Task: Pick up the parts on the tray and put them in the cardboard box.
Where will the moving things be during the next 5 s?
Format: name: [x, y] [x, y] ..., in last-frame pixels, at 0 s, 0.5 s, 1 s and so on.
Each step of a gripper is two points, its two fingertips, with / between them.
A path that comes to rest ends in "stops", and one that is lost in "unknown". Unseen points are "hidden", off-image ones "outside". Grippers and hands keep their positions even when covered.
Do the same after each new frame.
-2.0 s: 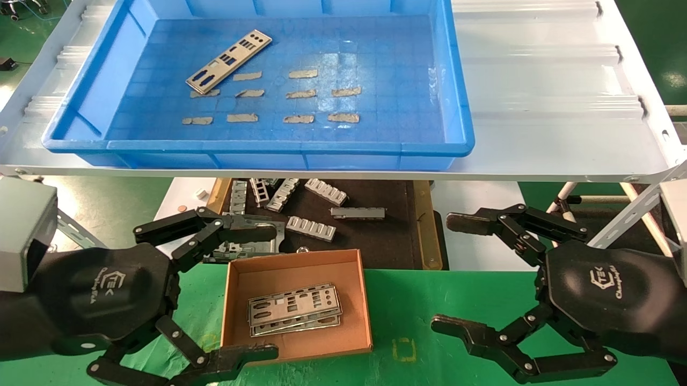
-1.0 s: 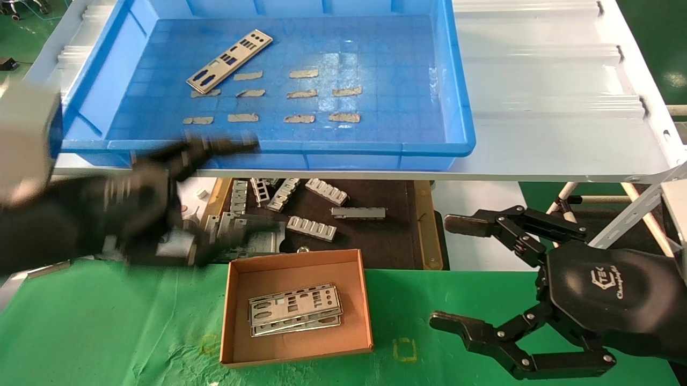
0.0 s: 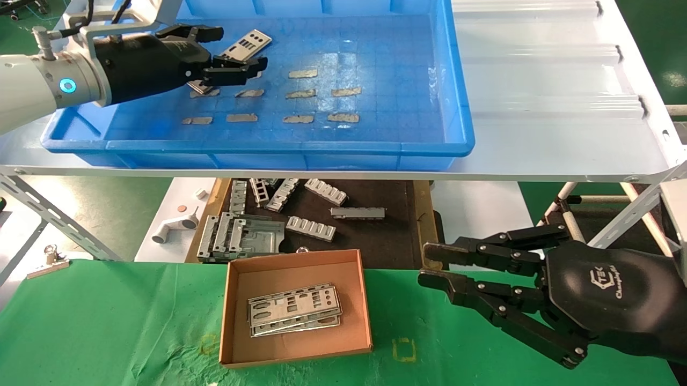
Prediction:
metal I/O shield plate: [229, 61] [229, 61] [224, 61] [224, 55] [226, 45] [233, 82] [248, 191] [262, 300] [288, 311] [290, 310] [293, 316]
left gripper: [223, 33]/[266, 63] [211, 31]/[257, 57] [218, 36]/[248, 54] [225, 30]/[246, 46] [234, 18]/[249, 36] [248, 56]/[251, 81] [271, 169]/[255, 207] [294, 282]/[258, 333] [316, 295]/[299, 333] [318, 292]/[309, 327] [313, 282]/[315, 321]

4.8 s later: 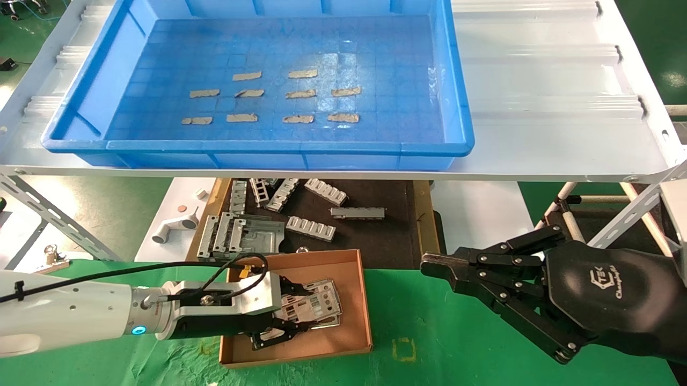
left gripper: [316, 293]/[315, 323] [308, 266]/[316, 317] [306, 248]/[318, 314] [305, 237]/[318, 313] [294, 229]/[307, 320] [277, 232]/[279, 351] stops
right gripper: [422, 259]/[421, 267] [422, 259]/[421, 268] [425, 250]/[420, 278] [431, 236]/[420, 296] [443, 223]/[428, 317] [448, 221]/[433, 323] stops

